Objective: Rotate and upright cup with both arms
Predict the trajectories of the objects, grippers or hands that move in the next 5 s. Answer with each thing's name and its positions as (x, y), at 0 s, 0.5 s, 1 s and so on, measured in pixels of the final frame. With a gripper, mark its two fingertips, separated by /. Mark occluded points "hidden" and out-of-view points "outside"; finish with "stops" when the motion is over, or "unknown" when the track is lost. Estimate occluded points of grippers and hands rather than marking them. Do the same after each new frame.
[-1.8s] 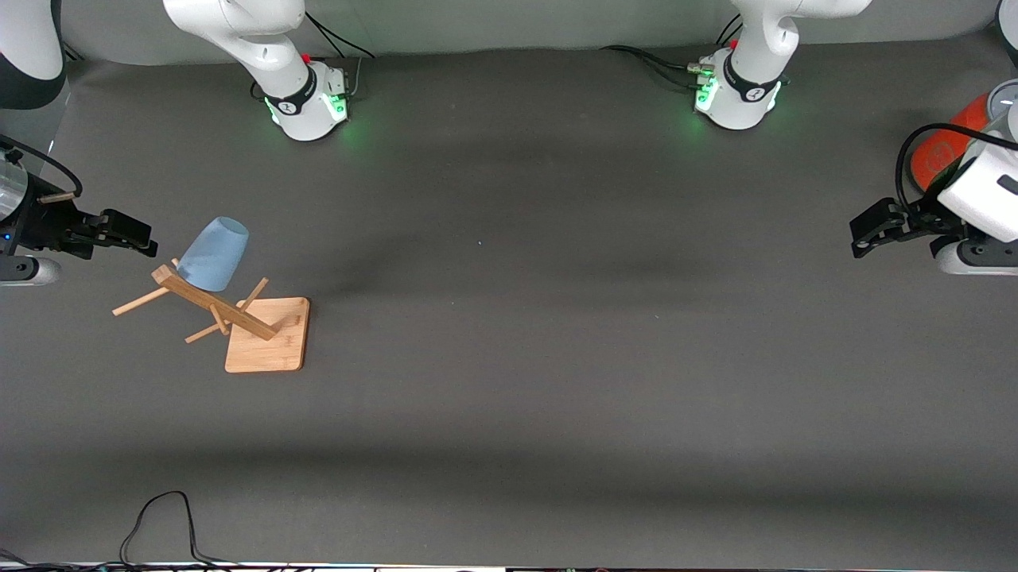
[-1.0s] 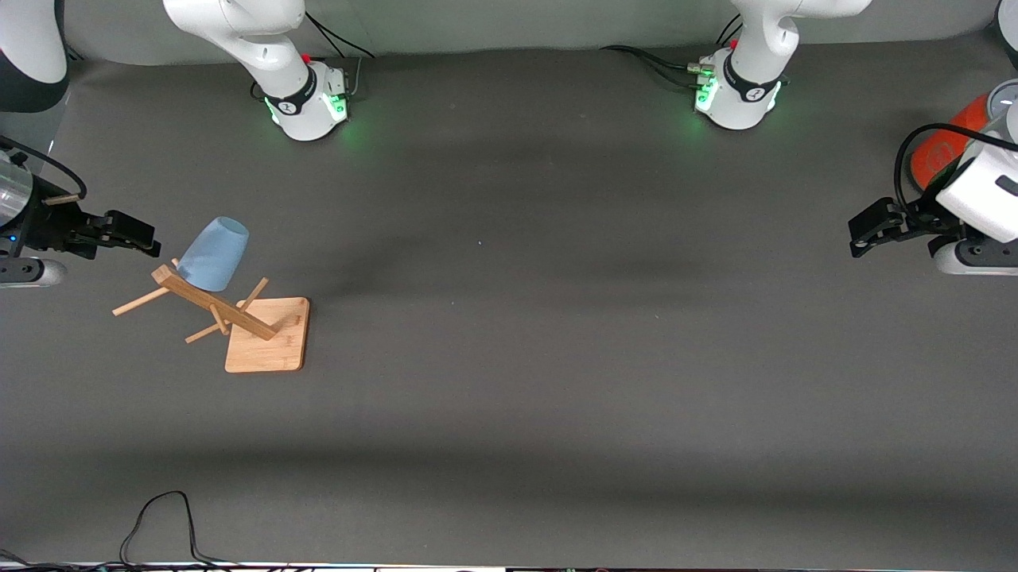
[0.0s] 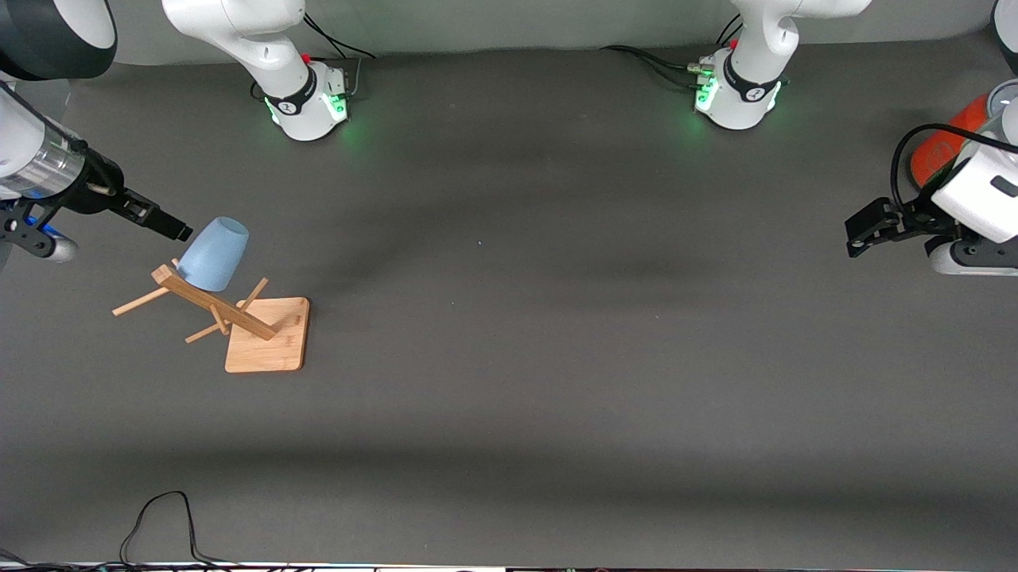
blue plastic cup: (213, 253) (213, 253) (213, 253) (212, 252) (212, 251) (212, 244) (250, 210) (354, 183) (437, 205) (514, 235) (548, 248)
robot's right gripper: (142, 209)/(186, 234) (159, 206)/(196, 238) (180, 228)/(214, 259) (195, 239)/(226, 268) (200, 242)/(227, 267) (200, 236)/(228, 261) (232, 200)/(262, 226) (336, 169)/(361, 199) (468, 179)/(483, 212) (521, 219)/(528, 252) (543, 235)/(546, 267)

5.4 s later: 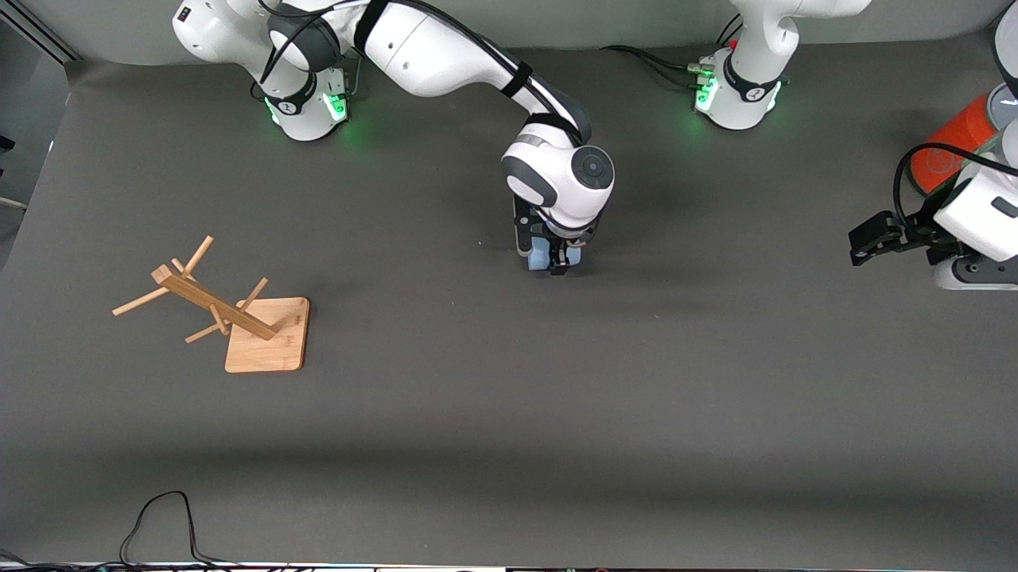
robot's left gripper: (857, 259)/(928, 258) (864, 261)/(935, 259) (867, 262)/(937, 258) (844, 250)/(912, 247) (675, 259)/(734, 250) (568, 252)/(615, 237) (528, 244)/(565, 226) (520, 252)/(555, 234) (535, 250)/(552, 241) (544, 246)/(550, 243) (545, 241)/(548, 240)
robot's right gripper: (546, 237)/(549, 268) (544, 239)/(548, 276) (538, 238)/(541, 278) (463, 219)/(480, 267) (283, 208)/(324, 249) (139, 218)/(192, 236) (89, 238)/(146, 241) (95, 247)/(152, 246) stops

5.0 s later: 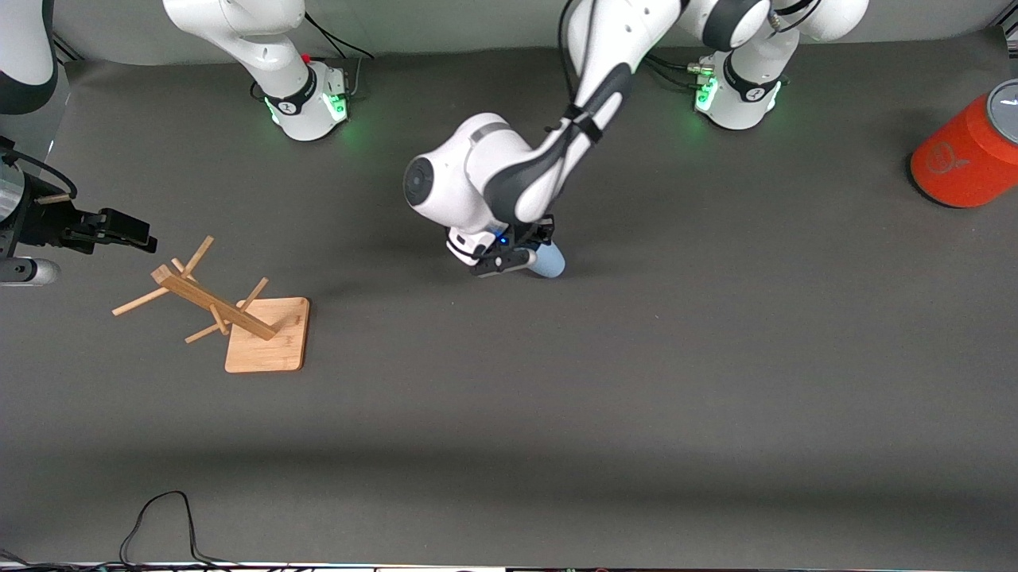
robot's left gripper: (545, 241)/(548, 240) (554, 250)/(557, 250) (548, 250)/(551, 250) (564, 242)/(567, 242) (550, 240)/(584, 241) (584, 272)/(634, 270) (732, 282)/(793, 278) (833, 269)/(900, 263) (900, 245)/(969, 239) (878, 214)/(948, 214) (858, 181)/(926, 184)

